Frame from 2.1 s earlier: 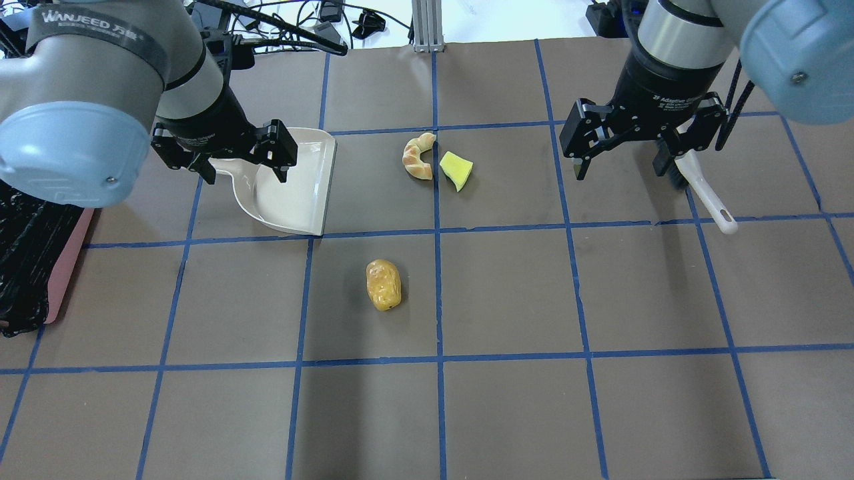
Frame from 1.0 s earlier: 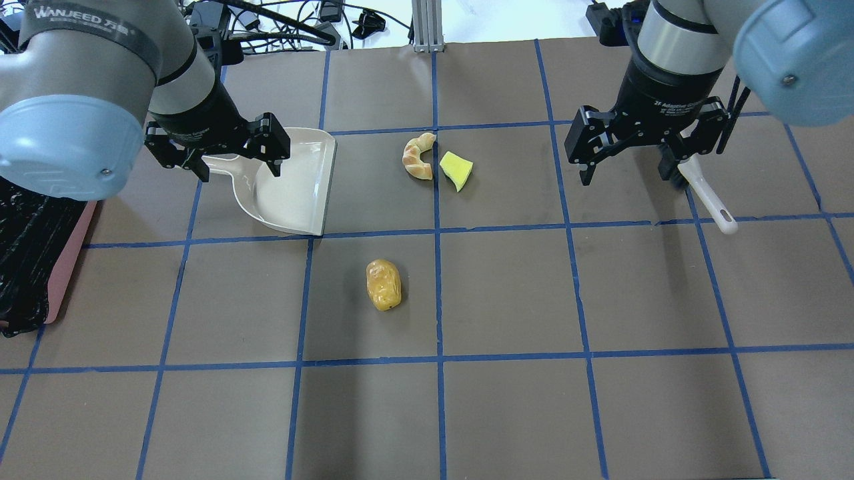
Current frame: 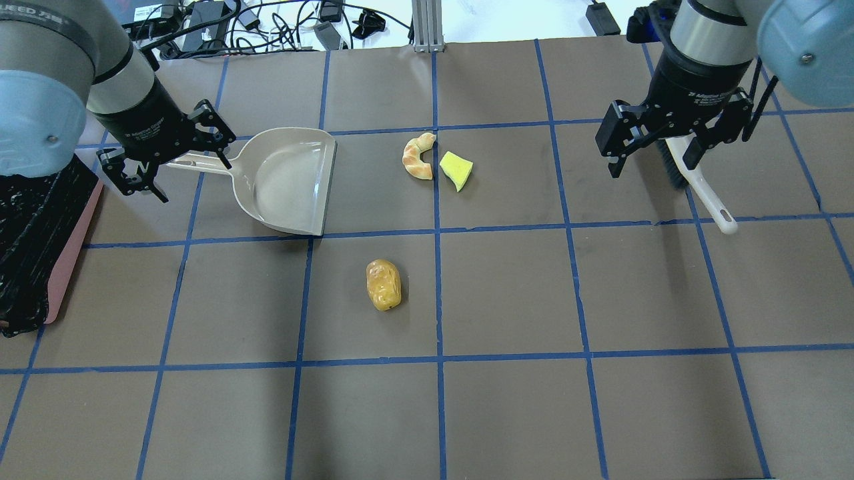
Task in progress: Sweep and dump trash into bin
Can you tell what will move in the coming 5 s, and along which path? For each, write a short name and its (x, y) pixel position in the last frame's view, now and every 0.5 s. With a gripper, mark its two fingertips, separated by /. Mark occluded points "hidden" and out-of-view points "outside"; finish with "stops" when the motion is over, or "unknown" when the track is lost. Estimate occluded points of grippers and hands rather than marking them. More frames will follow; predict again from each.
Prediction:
beige dustpan: (272, 179) (272, 179) (272, 179) (272, 179) (272, 179) (272, 177) (272, 174) (273, 170) (291, 152) (315, 143) (332, 145)
white hand brush: (690, 169) (690, 169) (690, 169) (690, 169) (690, 169) (690, 169) (690, 169) (690, 169) (690, 169) (688, 168) (665, 154)
robot's left gripper: (171, 198)/(228, 168) (170, 191)/(213, 152) (165, 165)/(191, 122) (160, 155)/(174, 118) (177, 169)/(184, 135) (181, 180)/(187, 146) (185, 181)/(191, 150) (192, 172)/(194, 158) (202, 157)/(204, 143) (239, 145)/(239, 131) (252, 148)/(251, 134)
robot's right gripper: (615, 174)/(684, 167) (658, 175)/(727, 167) (683, 190)/(744, 181) (690, 193)/(743, 184) (688, 201)/(737, 193) (694, 212)/(737, 204) (693, 224)/(727, 218) (696, 219)/(729, 213) (697, 220)/(726, 215) (705, 220)/(719, 217) (699, 205)/(713, 202)

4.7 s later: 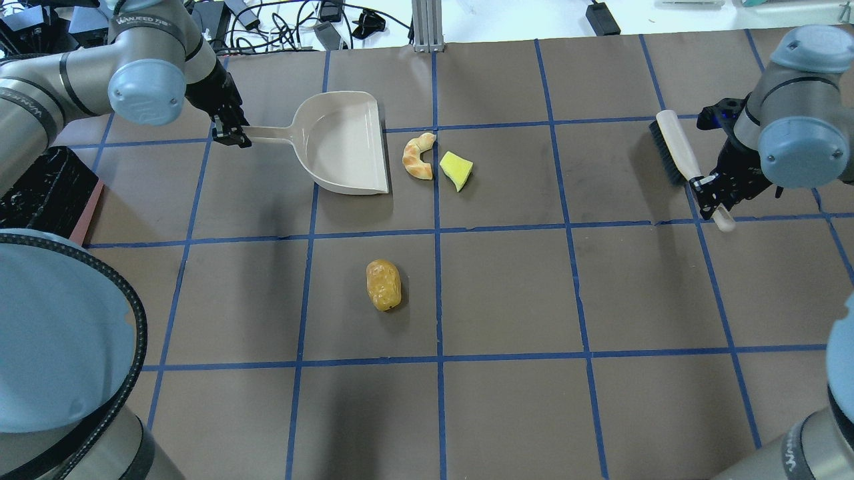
beige dustpan: (328, 141) (336, 148) (344, 155) (351, 160) (357, 160) (362, 160) (368, 160) (380, 167) (373, 169) (352, 162) (323, 186)
white hand brush: (687, 167) (645, 144) (595, 131) (527, 144) (486, 172) (453, 186) (404, 184) (408, 173) (439, 163) (475, 177) (498, 228)
curved croissant: (418, 156) (418, 156) (418, 156) (420, 156) (425, 155) (418, 163) (368, 159) (376, 163) (375, 161) (352, 154) (324, 174)
yellow sponge piece: (456, 169) (456, 169) (456, 169) (456, 169) (455, 169) (433, 175) (382, 171) (390, 169) (393, 167) (372, 161) (343, 186)
robot's left gripper: (247, 147)/(247, 133) (256, 147)/(255, 133) (265, 156)/(265, 142) (273, 157)/(274, 143) (281, 157)/(282, 143) (284, 157)/(285, 143) (291, 157)/(292, 143) (307, 160)/(310, 146) (300, 164)/(303, 150) (277, 155)/(280, 141) (230, 169)/(236, 154)
robot's right gripper: (704, 216)/(719, 214) (679, 191)/(693, 188) (596, 182)/(610, 181) (529, 194)/(543, 193) (487, 220)/(500, 220) (450, 236)/(464, 236) (398, 234)/(412, 235) (406, 224)/(421, 224) (437, 216)/(452, 216) (475, 216)/(492, 216) (494, 289)/(512, 289)

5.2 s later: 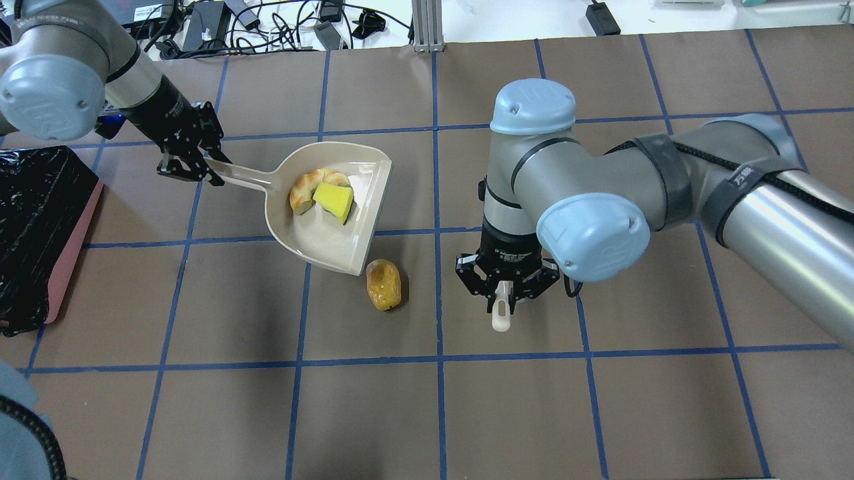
beige dustpan: (312, 201) (300, 249) (288, 252) (298, 255) (330, 265) (338, 270) (335, 263) (328, 251) (321, 238) (274, 198) (214, 181)
white hand brush: (502, 253) (455, 300) (423, 316) (404, 323) (376, 321) (362, 292) (370, 275) (388, 263) (406, 250) (444, 211) (534, 164)
curved croissant: (315, 188) (302, 235) (287, 240) (295, 246) (318, 253) hidden hidden hidden (324, 224) (282, 187) (223, 171)
yellow sponge piece: (334, 201) (321, 248) (307, 251) (314, 252) (331, 260) hidden hidden hidden (347, 229) (303, 193) (242, 179)
golden-brown potato: (384, 284) (384, 284) (384, 284) (383, 284) hidden hidden hidden hidden (318, 204) (271, 164) (209, 148)
robot's left gripper: (222, 185)/(229, 170) (208, 237)/(215, 220) (198, 250)/(202, 234) (207, 260)/(209, 244) (233, 276)/(235, 259) (244, 280)/(247, 263) (254, 266)/(259, 250) (249, 258)/(254, 242) (237, 239)/(242, 223) (186, 203)/(190, 186) (120, 188)/(125, 171)
robot's right gripper: (490, 308)/(507, 309) (446, 349)/(463, 351) (419, 362)/(435, 364) (402, 368)/(418, 370) (363, 367)/(378, 370) (330, 345)/(346, 348) (351, 339)/(367, 342) (368, 335)/(385, 337) (398, 323)/(416, 323) (438, 287)/(456, 286) (537, 223)/(555, 222)

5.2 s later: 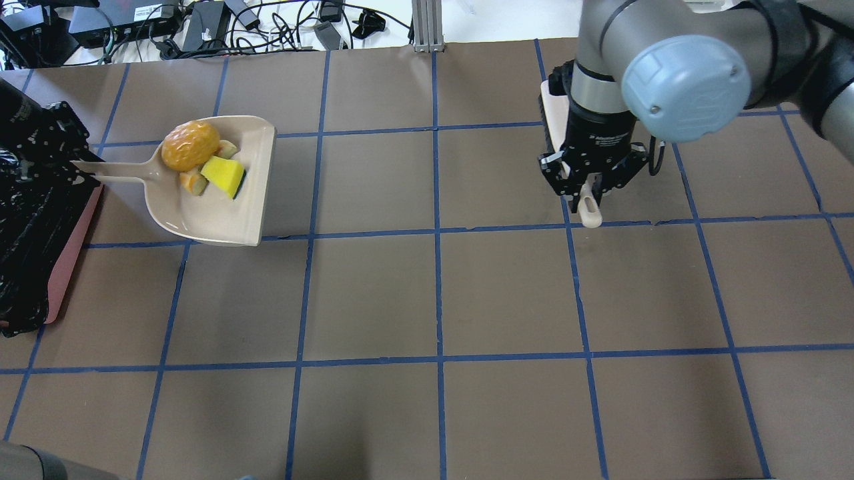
beige dustpan: (195, 177) (121, 164) (73, 171) (28, 181) (0, 194) hidden hidden hidden hidden hidden hidden
white hand brush: (566, 149) (620, 136) (643, 137) (663, 140) (680, 148) (681, 156) (679, 162) (679, 163) (680, 163) (682, 168) (681, 173)
curved croissant: (204, 168) (132, 154) (80, 157) (31, 163) hidden hidden hidden hidden (3, 227) stops
yellow sponge piece: (223, 176) (150, 163) (92, 171) (35, 182) hidden hidden hidden hidden (4, 205) stops
golden-brown potato: (190, 145) (117, 132) hidden hidden hidden hidden hidden hidden (44, 192) stops
robot's left gripper: (96, 187)/(101, 170) (17, 174)/(24, 158) outside outside outside outside outside outside outside outside outside
robot's right gripper: (574, 210)/(591, 208) (635, 194)/(651, 191) (675, 186)/(691, 184) (685, 188)/(700, 185) (690, 200)/(705, 198) (690, 208)/(705, 207) (687, 213)/(703, 212) (687, 213)/(703, 212) (689, 213)/(704, 212) (691, 218)/(706, 218) (687, 222)/(706, 221)

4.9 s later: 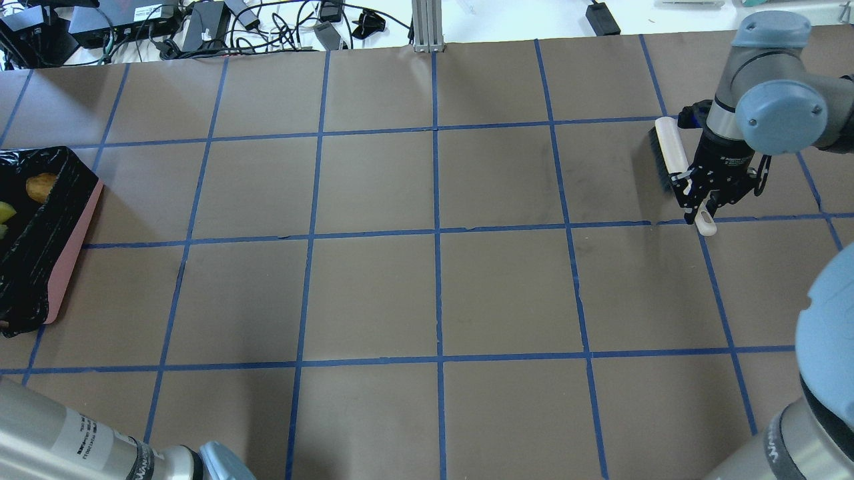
beige dustpan: hidden (0, 133) (71, 105) (155, 100) (206, 110) (239, 136) (256, 155) (262, 163) (267, 170) (271, 176) (272, 177)
robot's left gripper: outside outside outside (50, 98)/(56, 83) (113, 107)/(118, 94) (154, 130)/(159, 117) (172, 150)/(176, 138) (176, 154)/(178, 142) (189, 173)/(192, 160) (190, 177)/(193, 163) (179, 178)/(187, 148)
robot's right gripper: (689, 222)/(704, 221) (681, 222)/(714, 219) (676, 218)/(721, 215) (682, 194)/(735, 189) (692, 167)/(752, 165) (666, 138)/(730, 135) (600, 135)/(663, 131) (565, 136)/(630, 135) (571, 137)/(638, 135) (585, 131)/(652, 126) (586, 132)/(654, 127)

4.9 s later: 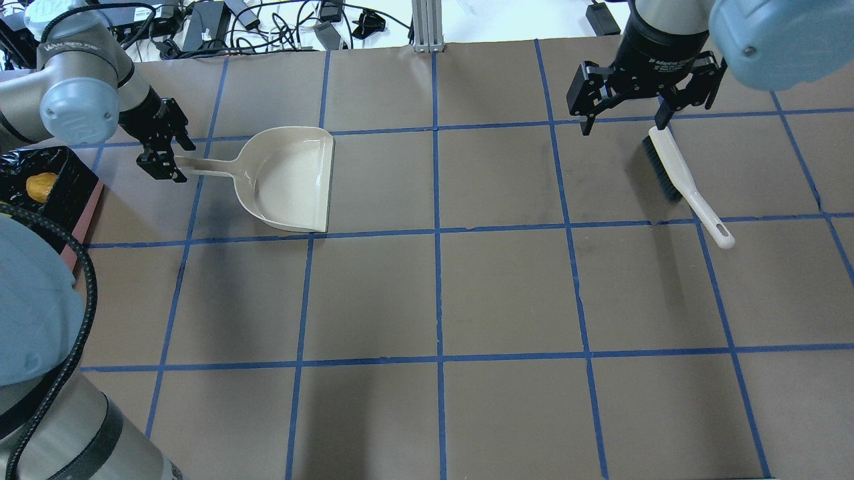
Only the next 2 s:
robot's left gripper: (184, 182)/(191, 154) (142, 143)/(151, 107) (101, 103)/(112, 60) (122, 110)/(158, 64) (150, 139)/(211, 113)

